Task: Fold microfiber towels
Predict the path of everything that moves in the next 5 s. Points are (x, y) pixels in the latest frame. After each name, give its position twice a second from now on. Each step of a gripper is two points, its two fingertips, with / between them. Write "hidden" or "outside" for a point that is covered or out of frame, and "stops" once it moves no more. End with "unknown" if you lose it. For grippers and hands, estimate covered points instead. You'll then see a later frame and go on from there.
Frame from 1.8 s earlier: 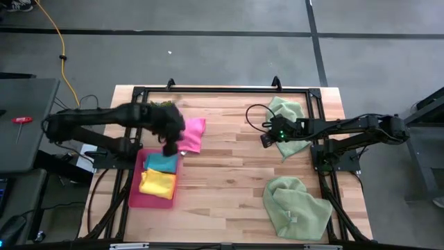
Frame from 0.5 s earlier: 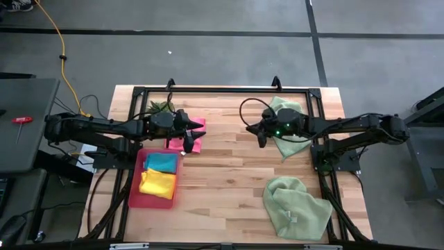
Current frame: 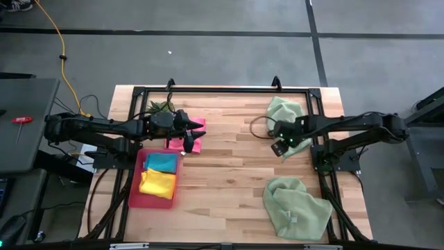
light green microfiber towel: (289, 127) (289, 127) (287, 126) (278, 128) (267, 132) (261, 138) (260, 139) (257, 142) stops
robot's left gripper: (204, 126)/(206, 132) (203, 126)/(206, 132) (203, 126)/(206, 132) (203, 126)/(206, 132) (208, 136)/(210, 141) (221, 153)/(222, 159) (224, 152)/(225, 160) (228, 155)/(229, 162) (229, 158)/(229, 165) (227, 163)/(227, 164) (225, 152)/(225, 152)
robot's right gripper: (279, 148)/(286, 144) (279, 157)/(287, 156) (285, 154)/(287, 154) (264, 150)/(264, 150) (246, 153)/(246, 153) (234, 157)/(234, 157) (233, 156)/(235, 155) (235, 145)/(236, 144) (240, 136)/(242, 133) (241, 138)/(243, 135) (246, 146)/(247, 142)

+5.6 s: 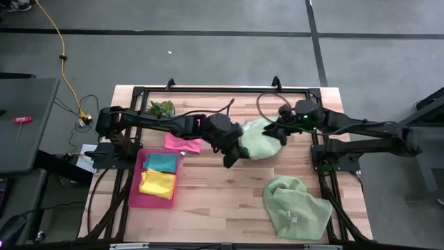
light green microfiber towel: (258, 140) (256, 135) (247, 131) (248, 132) (249, 132) (250, 132) (249, 133) (248, 134) (232, 124) (205, 108) (179, 92)
robot's left gripper: (249, 156)/(249, 156) (244, 106)/(244, 106) (219, 110)/(219, 110) (219, 119)/(219, 119) (218, 119)/(218, 119) (218, 119)/(218, 119) (214, 120)/(214, 120) (213, 113)/(213, 113) (208, 86)/(208, 86) (194, 58)/(194, 58) (194, 60)/(194, 60)
robot's right gripper: (262, 132)/(264, 128) (270, 125)/(272, 122) (263, 136)/(266, 133) (252, 155)/(255, 150) (246, 157)/(249, 152) (243, 157)/(248, 152) (258, 142)/(258, 142) (275, 152)/(275, 152) (281, 121)/(281, 121) (290, 78)/(290, 78) (289, 79)/(289, 79)

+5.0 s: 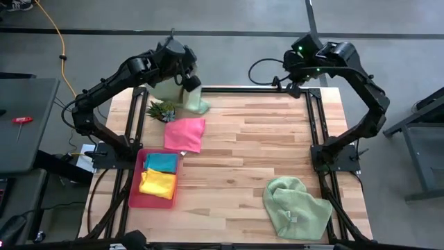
light green microfiber towel: (179, 92) (213, 109) (248, 126) (246, 126) (246, 126) (245, 125) (244, 121) (236, 98) (242, 80) stops
robot's left gripper: (194, 60)/(194, 60) (226, 86)/(226, 86) (248, 93)/(248, 93) (237, 94)/(237, 94) (235, 92)/(235, 92) (235, 92)/(235, 92) (233, 87)/(233, 87) (215, 55)/(215, 55) (201, 44)/(201, 44) (201, 46)/(201, 46) (195, 46)/(195, 46)
robot's right gripper: (289, 79)/(289, 79) (285, 85)/(285, 85) (286, 105)/(286, 105) (278, 130)/(279, 129) (269, 141)/(271, 132) (265, 140)/(267, 132) (266, 133)/(266, 132) (270, 97)/(270, 97) (293, 71)/(293, 71) (295, 67)/(295, 67) (297, 64)/(297, 64)

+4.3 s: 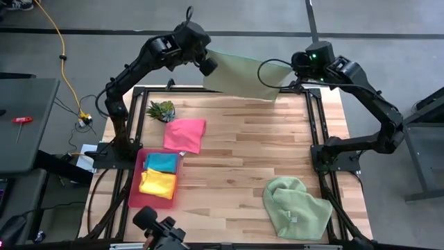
light green microfiber towel: (246, 75) (243, 77) (246, 77) (244, 83) (243, 102) (245, 118) (245, 123) (244, 119) stops
robot's left gripper: (204, 47)/(204, 47) (196, 47)/(196, 47) (199, 50)/(199, 50) (197, 62)/(197, 62) (197, 93)/(197, 93) (199, 124)/(199, 124) (199, 137)/(199, 137) (197, 110)/(197, 110) (201, 105)/(201, 105) (200, 101)/(200, 101) (203, 99)/(203, 99)
robot's right gripper: (295, 68)/(295, 68) (298, 65)/(298, 65) (298, 61)/(298, 61) (298, 70)/(298, 70) (294, 89)/(294, 89) (290, 128)/(290, 128) (290, 149)/(290, 149) (289, 123)/(289, 123) (287, 110)/(287, 110) stops

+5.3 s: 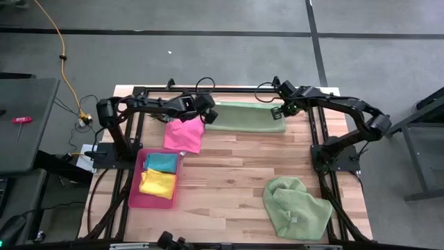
robot's left gripper: (203, 103)/(203, 103) (203, 118)/(203, 118) (200, 136)/(200, 136) (197, 124)/(197, 124) (199, 108)/(199, 108) (202, 106)/(202, 106) (201, 104)/(201, 104) (203, 101)/(203, 101) (202, 102)/(202, 102) (201, 101)/(201, 101) (200, 95)/(203, 99)
robot's right gripper: (286, 114)/(286, 114) (292, 125)/(292, 125) (290, 137)/(290, 137) (287, 129)/(287, 129) (287, 119)/(287, 119) (287, 118)/(287, 118) (286, 114)/(286, 114) (287, 113)/(287, 113) (287, 113)/(287, 113) (286, 112)/(286, 112) (288, 107)/(295, 107)

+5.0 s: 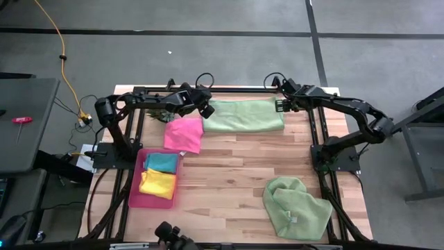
robot's left gripper: (200, 95)/(203, 99) (208, 90)/(213, 96) (218, 99)/(223, 104) (222, 106)/(226, 113) (223, 110)/(227, 116) (219, 106)/(224, 113) (218, 105)/(223, 112) (212, 100)/(218, 105) (218, 98)/(224, 101) stops
robot's right gripper: (288, 107)/(295, 107) (276, 101)/(283, 100) (271, 100)/(278, 99) (272, 99)/(276, 98) (273, 99)/(274, 99) (280, 98)/(280, 98) (289, 104)/(289, 104) (285, 106)/(285, 106) stops

